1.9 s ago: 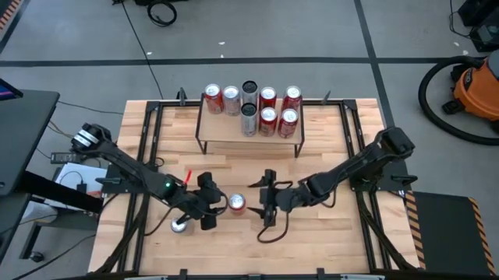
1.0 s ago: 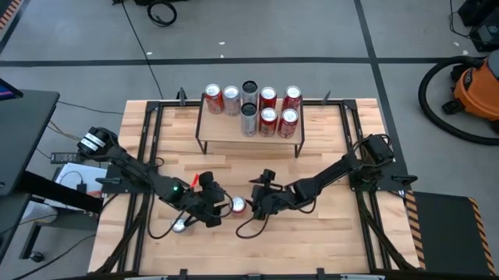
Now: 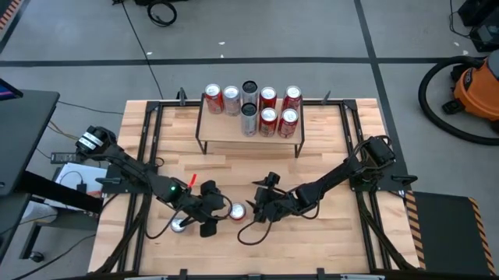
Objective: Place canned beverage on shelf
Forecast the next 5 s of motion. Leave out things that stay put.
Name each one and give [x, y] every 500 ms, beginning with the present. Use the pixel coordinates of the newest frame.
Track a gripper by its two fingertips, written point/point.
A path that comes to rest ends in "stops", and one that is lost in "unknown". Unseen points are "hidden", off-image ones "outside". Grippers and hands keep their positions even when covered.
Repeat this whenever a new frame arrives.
robot's left gripper: [226, 206]/[227, 218] [228, 200]/[229, 213] [228, 198]/[230, 211] [230, 206]/[230, 222] [236, 198]/[240, 218] [245, 208]/[248, 229] [241, 204]/[243, 226] [236, 202]/[239, 223] [237, 197]/[242, 219] [240, 202]/[245, 224] [239, 206]/[243, 228]
robot's right gripper: [246, 200]/[253, 183] [246, 209]/[251, 191] [253, 220]/[256, 202] [260, 218]/[263, 200] [266, 213]/[268, 195] [269, 210]/[273, 192] stops

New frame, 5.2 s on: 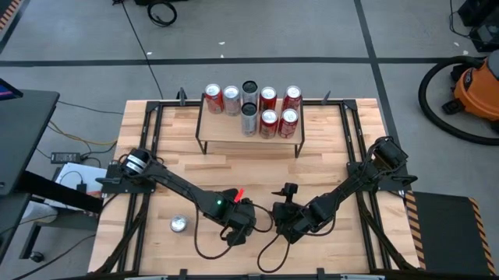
robot's left gripper: [239, 208]/[243, 230] [237, 206]/[238, 223] [225, 167]/[225, 185] [219, 126]/[220, 142] [210, 111]/[212, 126] [212, 112]/[214, 128] [209, 107]/[212, 125] [207, 119]/[210, 139] [200, 184]/[205, 205] [180, 208]/[194, 224] [173, 213]/[188, 227]
robot's right gripper: [269, 211]/[273, 193] [269, 211]/[273, 193] [269, 212]/[273, 194] [270, 212]/[275, 194] [272, 209]/[277, 191] [272, 209]/[276, 191] [271, 209]/[276, 192] [271, 210]/[276, 192] [268, 221]/[270, 202] [257, 221]/[256, 202] [253, 219]/[251, 200]

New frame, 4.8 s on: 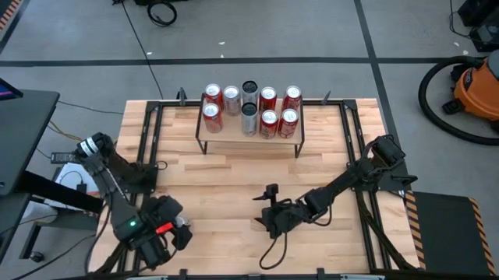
silver soda can: [180, 224] [180, 224] [181, 223] [182, 223] hidden hidden hidden [230, 129] stops
robot's left gripper: [177, 212]/[191, 226] [172, 214]/[186, 228] [176, 220]/[190, 236] [177, 216]/[192, 229] [181, 217]/[192, 229] [207, 180]/[211, 198] [223, 141]/[223, 159] [225, 123]/[226, 141] stops
robot's right gripper: [255, 218]/[253, 199] [252, 220]/[250, 201] [253, 221]/[251, 202] [253, 221]/[251, 202] [253, 221]/[251, 202] [258, 219]/[257, 200] [263, 219]/[264, 200] stops

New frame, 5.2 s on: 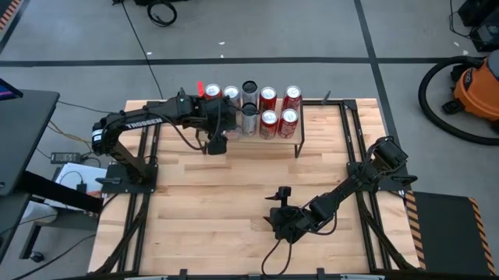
silver soda can: [232, 126] [228, 129] [229, 132] [229, 137] [229, 142] [228, 148] [229, 150] [230, 151] [231, 152] [226, 147] [225, 148]
robot's left gripper: [226, 123]/[227, 139] [223, 125]/[224, 141] [224, 126]/[225, 141] [228, 140]/[227, 157] [227, 136]/[224, 154] [225, 142]/[223, 160] [226, 144]/[222, 162] [230, 141]/[227, 162] [229, 121]/[231, 144] [209, 135]/[214, 159] [201, 139]/[208, 162]
robot's right gripper: [264, 217]/[266, 198] [264, 217]/[265, 199] [263, 214]/[266, 195] [238, 187]/[245, 169] [226, 166]/[239, 151] [218, 163]/[234, 150] [217, 158]/[230, 146] [216, 159]/[229, 147] [222, 158]/[235, 147] [219, 158]/[232, 146] [217, 153]/[231, 143]

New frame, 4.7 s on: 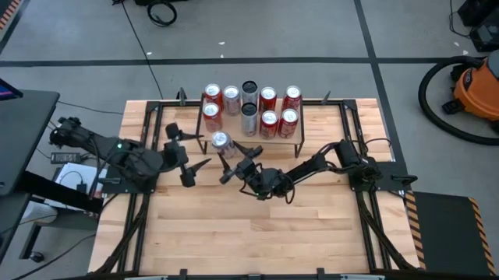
silver soda can: [224, 145] [225, 150] [220, 145] [215, 139] [218, 129] [224, 138] [226, 134] [229, 131] stops
robot's left gripper: [204, 135]/[211, 158] [197, 144]/[203, 167] [198, 151]/[203, 173] [191, 151]/[195, 173] stops
robot's right gripper: [219, 152]/[232, 141] [219, 156]/[234, 148] [208, 155]/[223, 148] [210, 144]/[225, 138] [211, 134]/[228, 128] [218, 142]/[233, 138] [218, 138]/[233, 134] [222, 135]/[238, 132] stops

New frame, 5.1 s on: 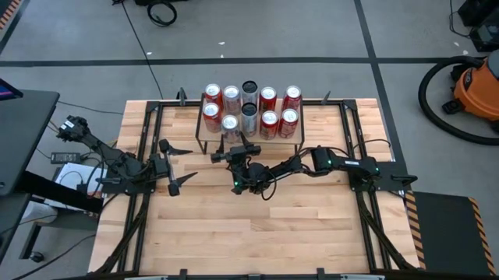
silver soda can: [231, 129] [230, 129] [230, 129] [230, 129] [230, 129] [230, 129] [230, 129] [230, 127] [229, 122] stops
robot's right gripper: [223, 134]/[241, 131] [220, 134]/[240, 131] [221, 135]/[241, 131] [221, 138]/[241, 133] [220, 144]/[239, 138] [225, 143]/[234, 140] [226, 140]/[233, 138] [227, 136]/[233, 134] [228, 131]/[234, 130] [230, 128]/[235, 127] [228, 140]/[234, 139]

